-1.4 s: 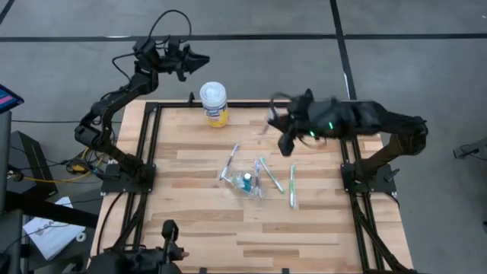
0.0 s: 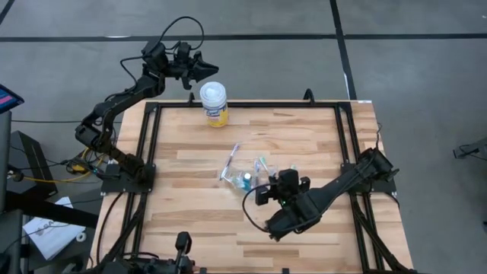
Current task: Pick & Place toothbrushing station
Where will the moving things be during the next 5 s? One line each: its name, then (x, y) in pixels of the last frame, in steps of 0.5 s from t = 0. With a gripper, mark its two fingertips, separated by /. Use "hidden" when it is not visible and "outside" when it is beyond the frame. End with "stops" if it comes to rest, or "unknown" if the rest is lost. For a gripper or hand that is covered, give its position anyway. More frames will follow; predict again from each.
disinfecting wipes canister: (215, 105) (215, 105) (215, 105) (215, 105) (215, 105) (215, 105) (220, 107) (223, 108) (210, 111) (205, 115) (205, 115)
robot's left gripper: (218, 69)/(217, 71) (218, 69)/(217, 71) (218, 69)/(217, 71) (218, 69)/(217, 71) (218, 69)/(217, 71) (219, 77)/(219, 79) (220, 113)/(221, 115) (213, 103)/(214, 105) (210, 101)/(211, 102) (208, 109)/(210, 112) (215, 134)/(217, 138)
robot's right gripper: (270, 176)/(270, 176) (266, 182)/(266, 182) (262, 186)/(264, 186) (256, 198)/(268, 195) (262, 201)/(275, 197) (272, 177)/(283, 172) (289, 137)/(299, 130) (294, 132)/(303, 124) (293, 129)/(302, 121) (292, 125)/(301, 118) (291, 122)/(301, 114)

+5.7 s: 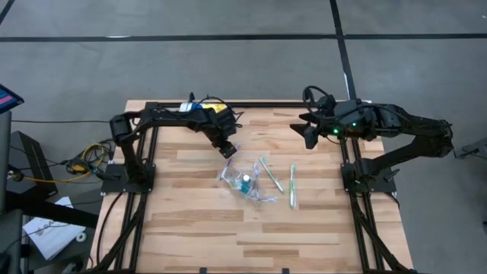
purple toothbrush: (229, 161) (229, 161) (235, 155) (242, 145) (250, 129) (257, 113) (257, 118) (266, 114) (275, 110) (285, 106) (286, 138)
robot's left gripper: (227, 150)/(229, 153) (231, 151)/(234, 154) (236, 156)/(237, 157) (254, 133)/(254, 133) (255, 103)/(255, 103) (257, 106)/(257, 106) (257, 110)/(257, 110) (257, 111)/(257, 111) (257, 110)/(257, 110) (250, 95)/(250, 97) (237, 83)/(238, 85)
robot's right gripper: (290, 125)/(298, 117) (290, 127)/(298, 118) (289, 128)/(297, 119) (288, 123)/(296, 113) (281, 102)/(288, 93) (262, 103)/(269, 93) (257, 101)/(262, 91) (251, 103)/(255, 95) (255, 98)/(255, 97) (279, 87)/(279, 87) (285, 116)/(286, 116)

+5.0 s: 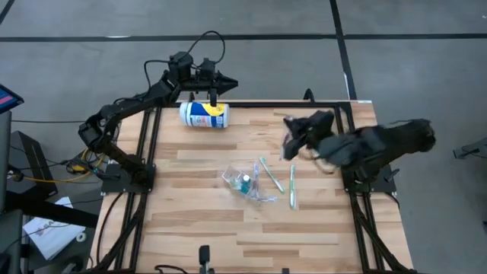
purple toothbrush: (286, 138) (263, 164) (261, 177) (262, 177) (263, 178) (261, 180) (260, 182) stops
robot's left gripper: (237, 83)/(238, 85) (238, 84)/(238, 86) (238, 88)/(238, 90) (239, 90)/(239, 92) (239, 90)/(239, 92) (240, 90)/(239, 92) (239, 90)/(239, 92) (239, 90)/(239, 92) (239, 90)/(239, 92) (241, 106)/(241, 108) (240, 121)/(240, 123)
robot's right gripper: (285, 116)/(286, 116) (264, 147)/(265, 147) (262, 161)/(262, 161) (270, 162)/(271, 161) (269, 163)/(269, 163) (266, 164)/(267, 164) (263, 167)/(265, 166) (256, 169)/(264, 165) (255, 171)/(262, 167) (268, 142)/(275, 138) (299, 133)/(306, 132)

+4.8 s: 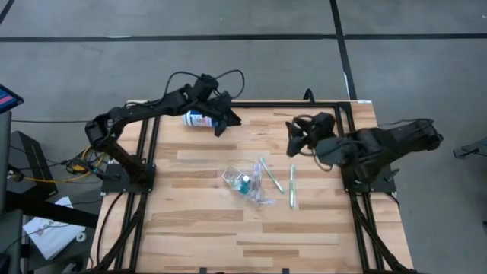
green toothbrush: (292, 186) (292, 186) (292, 186) (290, 187) (288, 188) (282, 179) (273, 155) (264, 131) (252, 119) (251, 112) (253, 109)
robot's left gripper: (240, 121)/(240, 124) (239, 117)/(240, 120) (239, 116)/(240, 119) (239, 116)/(240, 119) (239, 116)/(240, 119) (237, 114)/(238, 116) (243, 111)/(243, 113) (248, 101)/(247, 102) (248, 94)/(247, 96) (242, 85)/(242, 86) (246, 92)/(245, 94)
robot's right gripper: (286, 123)/(292, 119) (302, 156)/(309, 156) (296, 171)/(303, 173) (287, 180)/(294, 182) (279, 189)/(285, 191) (284, 188)/(284, 188) (280, 157)/(280, 157) (273, 119)/(273, 119) (247, 122)/(247, 122) (252, 116)/(252, 116) (253, 112)/(253, 112)

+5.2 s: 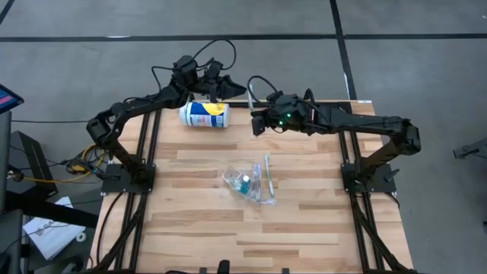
green toothbrush: (253, 109) (250, 108) (249, 111) (249, 110) (247, 108) (242, 121) (238, 133) (231, 147) (229, 160) (228, 168) (229, 171)
robot's left gripper: (246, 90)/(245, 92) (248, 91)/(246, 93) (249, 90)/(247, 92) (248, 91)/(248, 91) (245, 90)/(245, 90) (242, 105)/(242, 106) (243, 127)/(243, 128) (232, 138)/(232, 138) (231, 152)/(231, 152) (228, 157)/(228, 157) (231, 163)/(231, 164)
robot's right gripper: (252, 113)/(252, 113) (250, 111)/(250, 111) (248, 113)/(248, 113) (247, 115)/(247, 115) (244, 118)/(250, 113) (248, 117)/(255, 111) (256, 117)/(263, 112) (256, 122)/(263, 116) stops

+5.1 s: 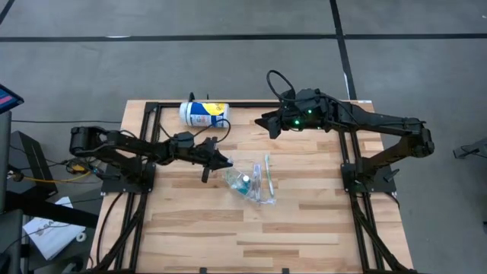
teal toothbrush: (269, 175) (269, 175) (269, 175) (269, 175) (269, 175) (269, 175) (269, 175) (269, 175) (266, 169) (256, 143) (240, 125)
robot's left gripper: (233, 164)/(232, 165) (233, 162)/(231, 168) (229, 152)/(227, 161) (220, 113)/(218, 120) (218, 105)/(217, 112) (216, 106)/(215, 112) (216, 109)/(214, 115) (216, 112)/(214, 118) (216, 113)/(214, 119) (216, 106)/(214, 111) (220, 105)/(218, 110)
robot's right gripper: (255, 121)/(261, 117) (254, 122)/(261, 117) (255, 117)/(261, 112) (277, 129)/(287, 128) (268, 160)/(278, 159) (261, 164)/(269, 165) (263, 163)/(267, 164) (262, 171)/(268, 171) (264, 166)/(264, 166) (257, 131)/(257, 131) (240, 113)/(240, 113)

